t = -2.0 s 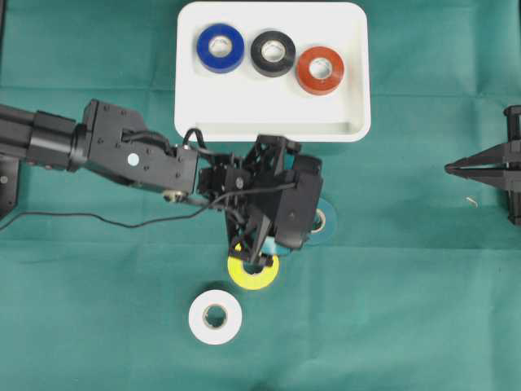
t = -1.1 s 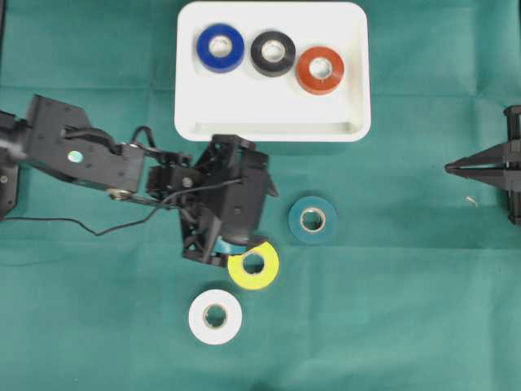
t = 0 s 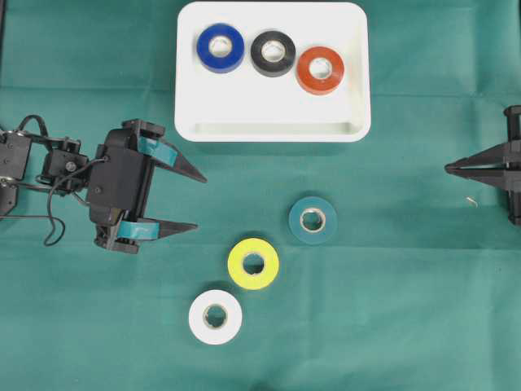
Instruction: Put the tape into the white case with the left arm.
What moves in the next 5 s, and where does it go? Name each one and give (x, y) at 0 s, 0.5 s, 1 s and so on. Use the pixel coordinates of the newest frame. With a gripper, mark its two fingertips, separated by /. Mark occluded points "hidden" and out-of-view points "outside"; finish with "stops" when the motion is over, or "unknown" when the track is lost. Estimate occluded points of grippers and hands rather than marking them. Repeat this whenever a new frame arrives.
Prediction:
white tape roll: (215, 317) (215, 317) (215, 317) (215, 317) (215, 317) (215, 317) (215, 316) (214, 314) (212, 316) (204, 312) (199, 266)
robot's left gripper: (203, 178)/(192, 228) (200, 191)/(187, 240) (186, 236)/(165, 283) (182, 249)/(159, 295) (211, 270)/(191, 316) (213, 282)/(204, 328) (225, 280)/(221, 325) (217, 272)/(215, 316) (217, 286)/(216, 301) (206, 290)/(204, 306) (202, 238)/(201, 254)

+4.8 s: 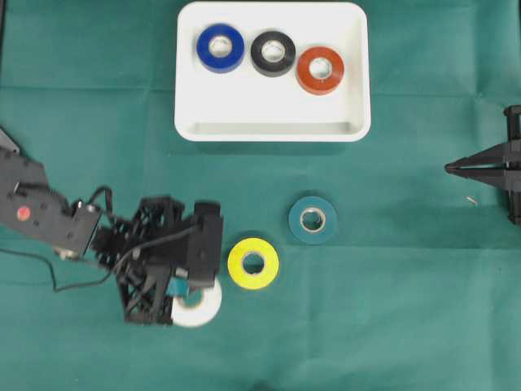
white tape roll: (195, 301) (206, 213) (207, 147) (209, 115) (216, 105) (222, 95) (225, 91) stops
robot's left gripper: (198, 271)/(197, 287) (208, 189)/(208, 204) (207, 123)/(209, 137) (207, 91)/(211, 104) (216, 68)/(220, 81) (215, 52)/(227, 93) (211, 64)/(222, 107) (195, 105)/(198, 153) (164, 133)/(163, 182) (142, 163)/(134, 212) (138, 161)/(129, 211)

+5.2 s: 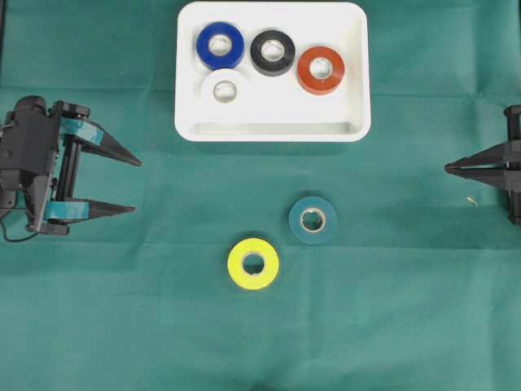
yellow tape roll: (253, 264) (253, 264) (253, 264) (253, 264) (253, 264) (253, 264) (253, 263) (251, 260) (249, 257) (244, 257) (247, 231)
robot's left gripper: (138, 162)/(129, 211) (170, 179)/(161, 227) (213, 195)/(204, 242) (243, 204)/(235, 250) (254, 219)/(248, 263) (256, 223)/(252, 266) (260, 225)/(256, 267) (260, 227)/(257, 256) (258, 234)/(257, 248) (252, 233)/(250, 247) (252, 217)/(250, 232)

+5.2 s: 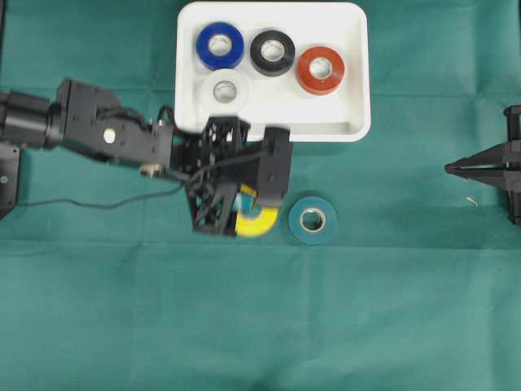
yellow tape roll: (252, 210) (262, 168) (272, 125) (279, 100) (282, 99) stops
robot's left gripper: (259, 190)/(257, 204) (270, 131)/(270, 145) (284, 90)/(284, 104) (286, 63)/(286, 98) (277, 61)/(276, 111) (255, 89)/(251, 142) (227, 116)/(223, 172) (190, 130)/(184, 186) (156, 140)/(148, 197) (133, 139)/(125, 196) (152, 149)/(142, 205)

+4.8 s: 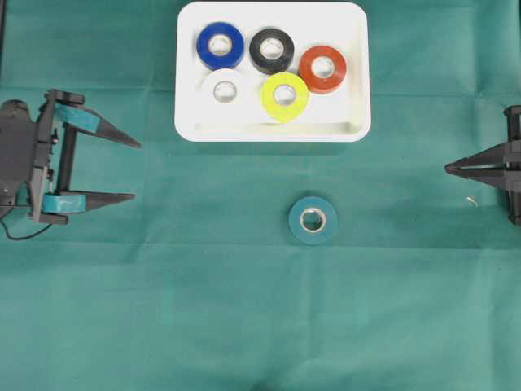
teal tape roll: (313, 220) (313, 220) (313, 220) (313, 220) (313, 220) (313, 220) (313, 220) (313, 221) (313, 219) (314, 199) (319, 147)
robot's left gripper: (137, 142)/(128, 198) (187, 162)/(175, 217) (233, 172)/(220, 227) (271, 187)/(257, 239) (298, 205)/(283, 255) (314, 220)/(302, 269) (316, 221)/(305, 266) (318, 232)/(315, 247) (316, 232)/(313, 247) (315, 217)/(312, 232) (323, 167)/(320, 182)

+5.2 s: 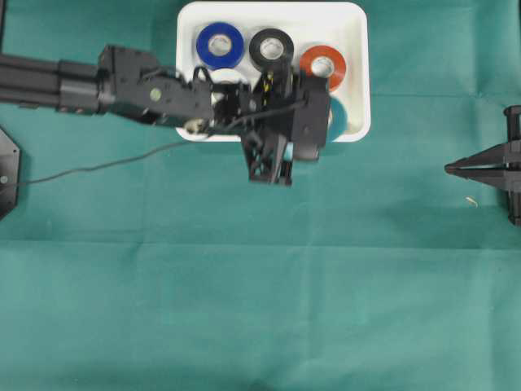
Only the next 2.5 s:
teal tape roll: (322, 118) (326, 95) (334, 107) stops
robot's left gripper: (325, 132)/(323, 147) (329, 104)/(328, 119) (330, 88)/(326, 134) (314, 97)/(310, 139) (272, 136)/(266, 179) (223, 141)/(219, 186)

